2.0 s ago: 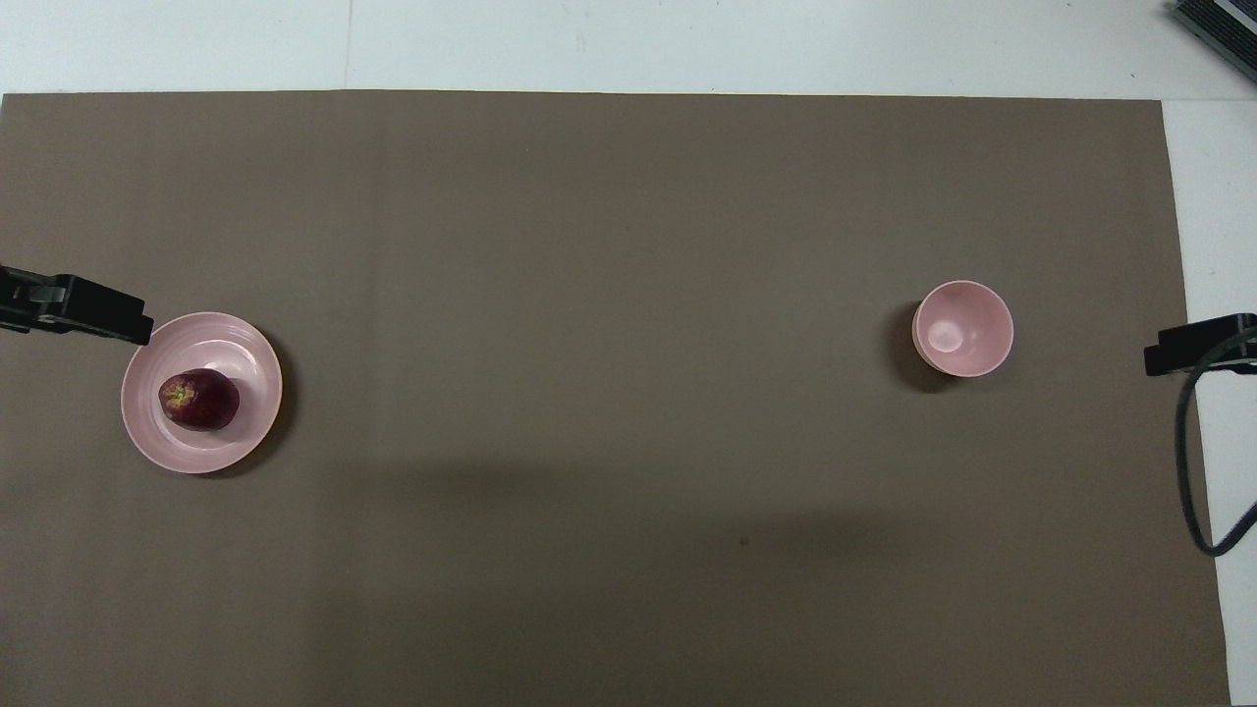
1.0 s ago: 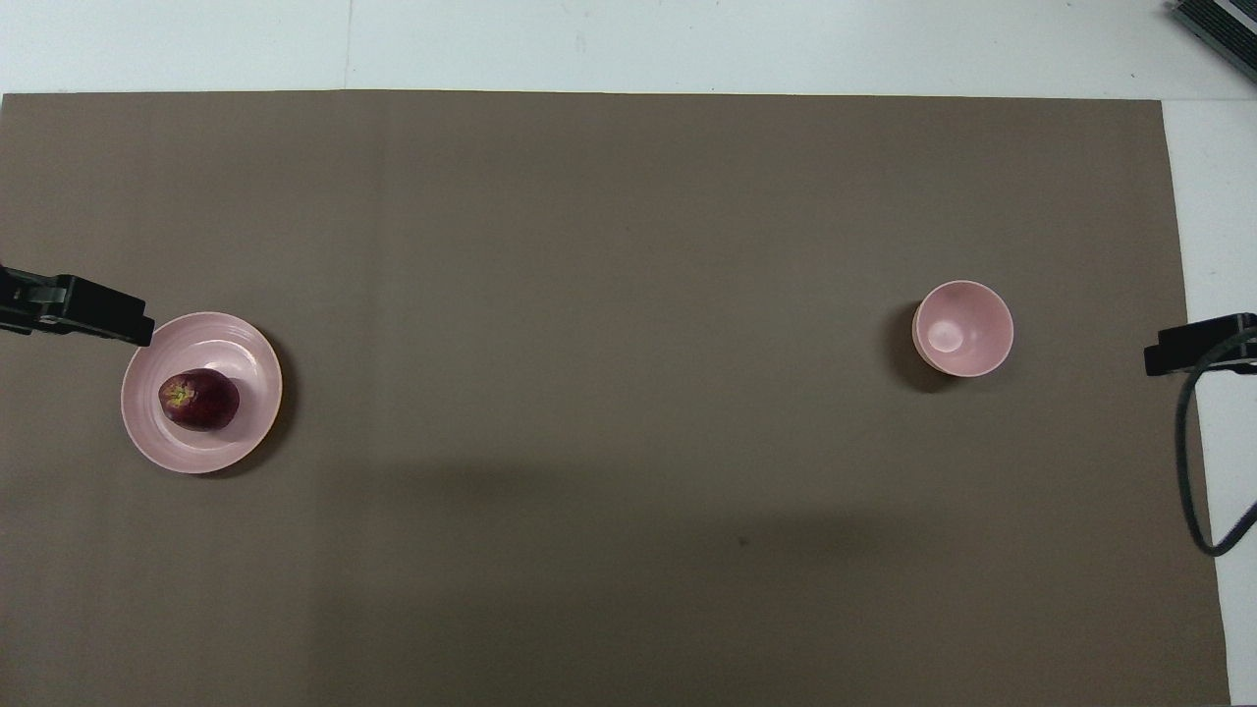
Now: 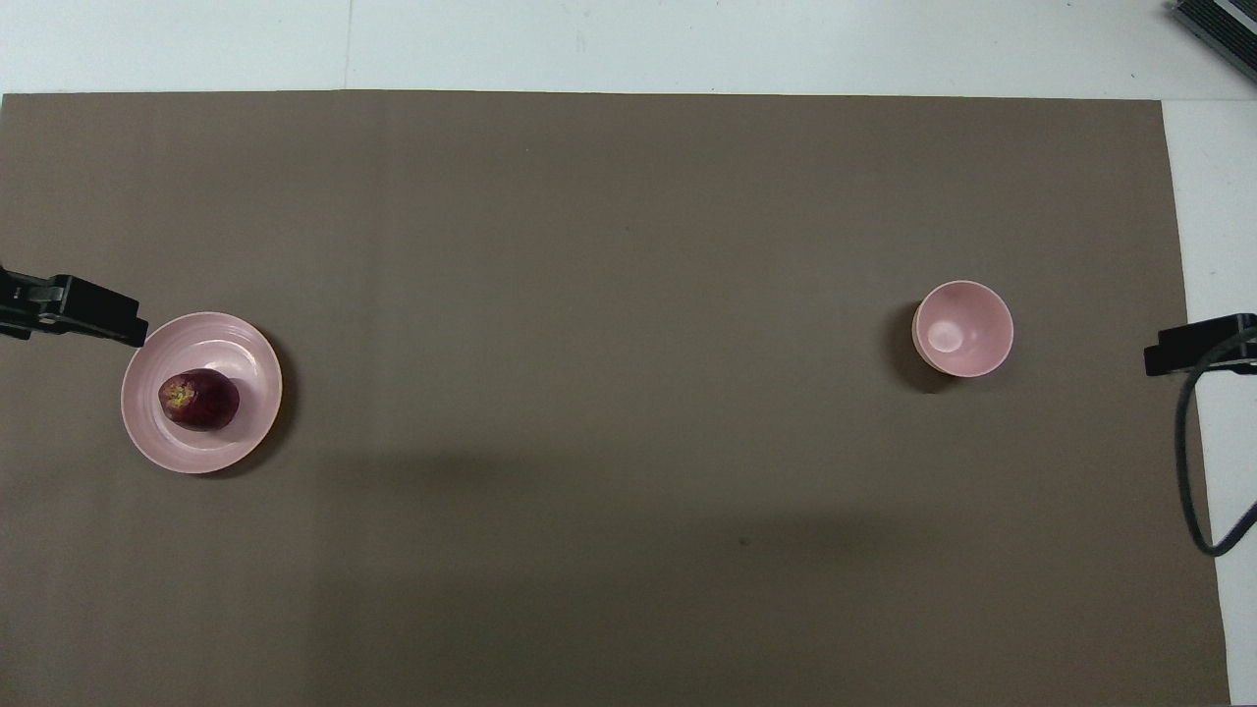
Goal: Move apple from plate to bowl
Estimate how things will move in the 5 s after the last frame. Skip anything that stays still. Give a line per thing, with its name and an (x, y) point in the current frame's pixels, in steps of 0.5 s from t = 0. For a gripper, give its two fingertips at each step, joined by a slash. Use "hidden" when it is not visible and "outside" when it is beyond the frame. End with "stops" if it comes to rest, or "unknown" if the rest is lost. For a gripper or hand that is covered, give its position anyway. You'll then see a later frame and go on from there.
robot's left gripper: (133, 333)/(24, 327) (118, 329)/(18, 326) (152, 339)/(61, 340) (177, 348)/(95, 351) (210, 367)/(135, 370) (225, 381)/(153, 385) (231, 391)/(160, 396) (230, 391)/(163, 395) (225, 392)/(170, 395) (228, 390)/(174, 394) (225, 372)/(169, 375)

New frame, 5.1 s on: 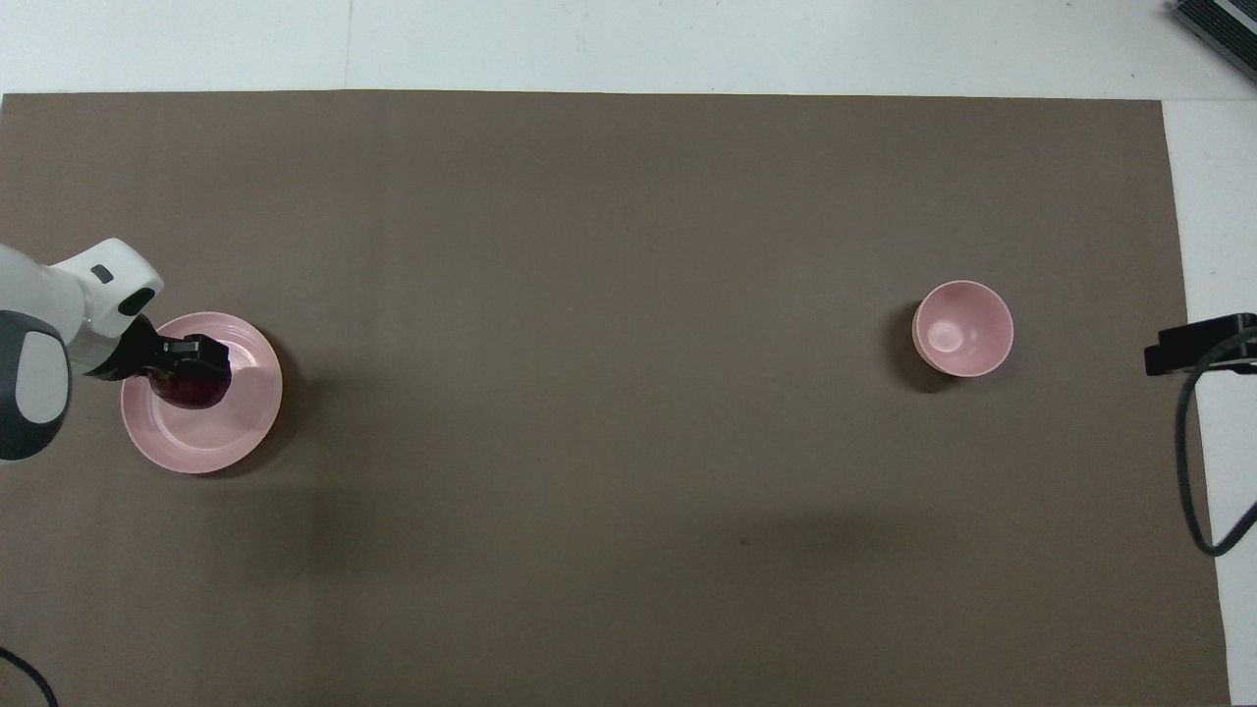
red apple: (189, 377) (170, 362) (224, 359) (313, 360) (374, 357) (481, 368) (592, 386) (689, 343) (751, 335) (808, 352) (833, 353)
robot's left gripper: (221, 368)/(164, 372) (204, 351)/(142, 353) (267, 345)/(204, 352) (351, 340)/(291, 359) (402, 323)/(352, 366) (519, 337)/(471, 392) (614, 347)/(573, 416) (694, 302)/(686, 381) (756, 294)/(759, 376) (807, 308)/(817, 390) (828, 310)/(845, 392)
robot's right gripper: outside/(1155, 362) outside/(1155, 362) outside/(1154, 363) (1235, 376)/(1118, 375) (1119, 400)/(1020, 397) (1009, 391)/(939, 374) (918, 368)/(884, 324) (856, 377)/(847, 311) (841, 371)/(834, 313) (835, 356)/(834, 301) (835, 356)/(834, 304)

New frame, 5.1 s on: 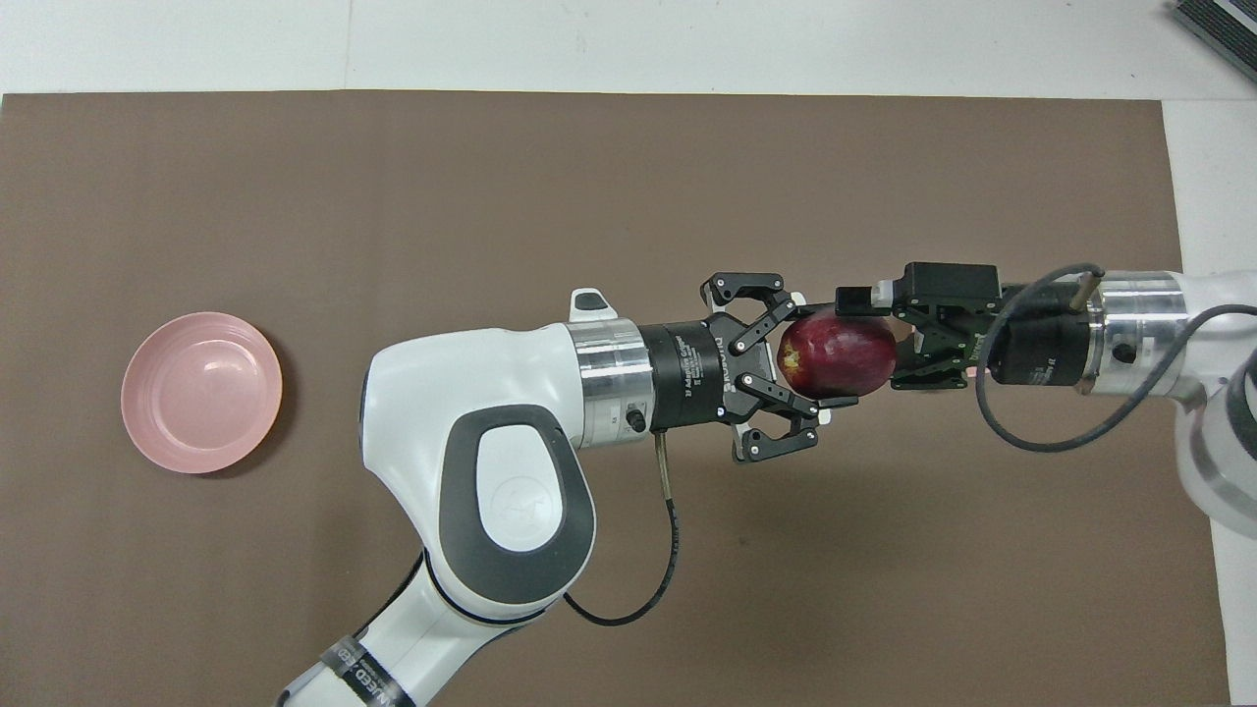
red apple: (837, 353) (854, 363) (864, 367) (858, 359) (856, 359) (854, 355) (866, 357) (930, 342) (981, 342) (995, 323) (984, 311)
robot's left gripper: (830, 310)/(849, 391) (846, 316)/(867, 397) (855, 321)/(877, 404) (850, 316)/(872, 397) (848, 315)/(871, 396) (846, 313)/(869, 393) (844, 311)/(872, 415) (821, 305)/(827, 411) (692, 298)/(662, 389) (611, 277)/(570, 361) (586, 280)/(533, 357)
robot's right gripper: (836, 356)/(834, 304) (835, 362)/(834, 310) (845, 375)/(846, 323) (849, 386)/(851, 335) (849, 386)/(850, 336) (846, 382)/(845, 337) (855, 383)/(849, 341) (935, 360)/(909, 329) (1013, 356)/(960, 344) (1039, 331)/(969, 344) (1019, 293)/(952, 312)

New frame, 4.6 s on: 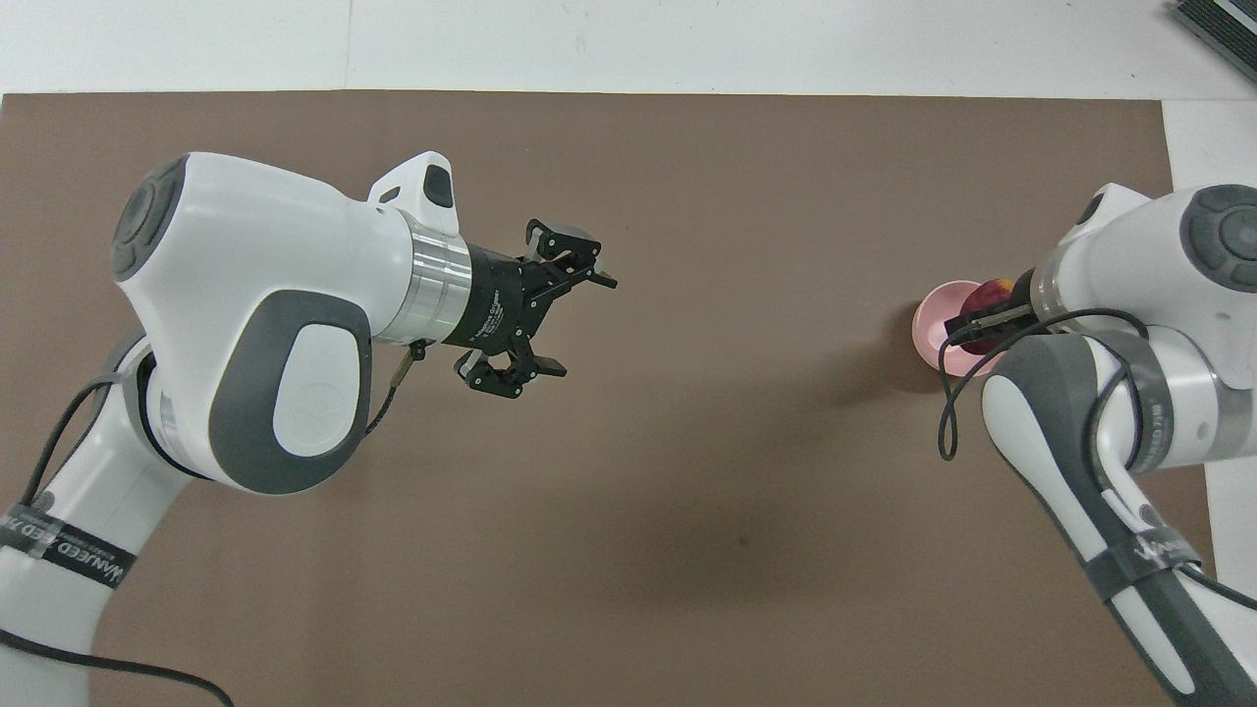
red apple: (996, 316) (980, 308) (966, 303) (958, 307) (956, 314) stops
robot's left gripper: (607, 281)/(561, 362) (562, 275)/(506, 350) (376, 262)/(311, 321) (243, 272)/(159, 288) (156, 279)/(57, 280) (108, 298)/outside (120, 313)/(6, 311) (127, 302)/(16, 300) (124, 305)/(13, 304) (122, 314)/(10, 313) (109, 352)/outside
robot's right gripper: (1039, 315)/(968, 332) (1013, 293)/(947, 312) (1011, 296)/(947, 314) (1007, 302)/(943, 316) (1003, 312)/(940, 325) (1002, 320)/(940, 333) (1014, 311)/(941, 325) (1059, 289)/(975, 301) (1165, 306)/(1061, 312) outside/(1156, 335) (1255, 349)/(1139, 351)

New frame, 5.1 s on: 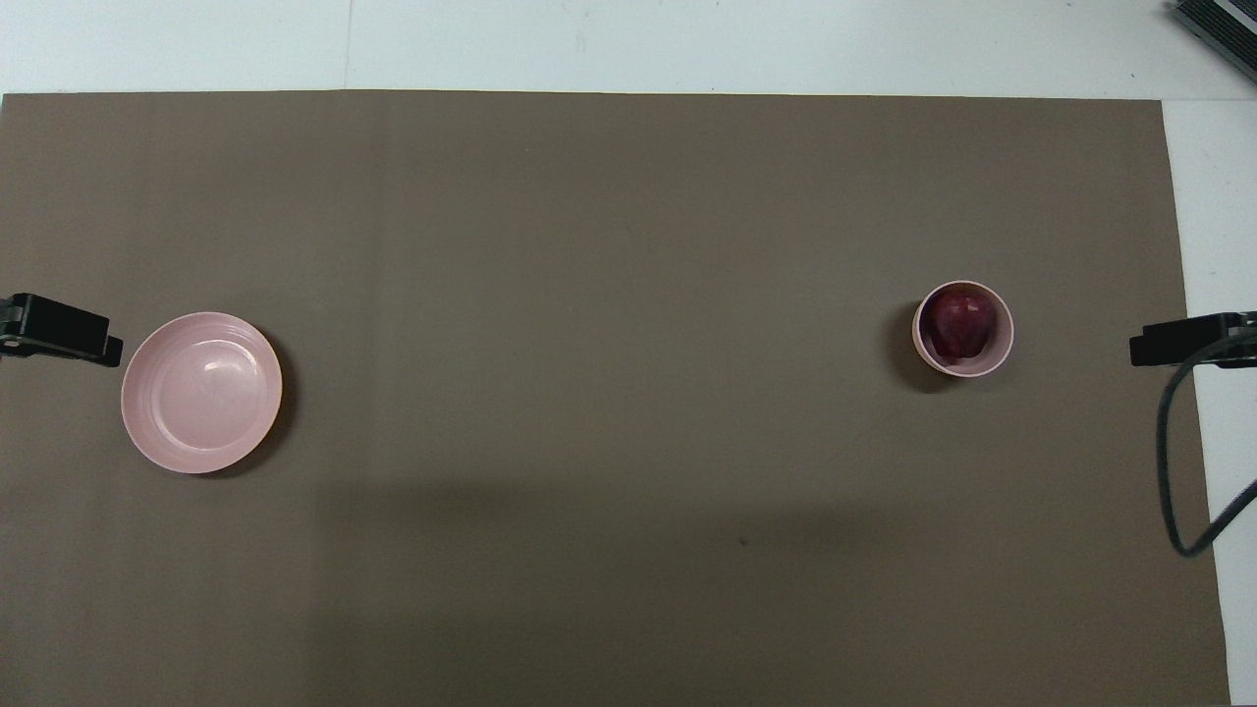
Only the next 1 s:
robot's right gripper: outside/(1140, 351) (1253, 375)/(1136, 377) (1250, 387)/(1133, 389)

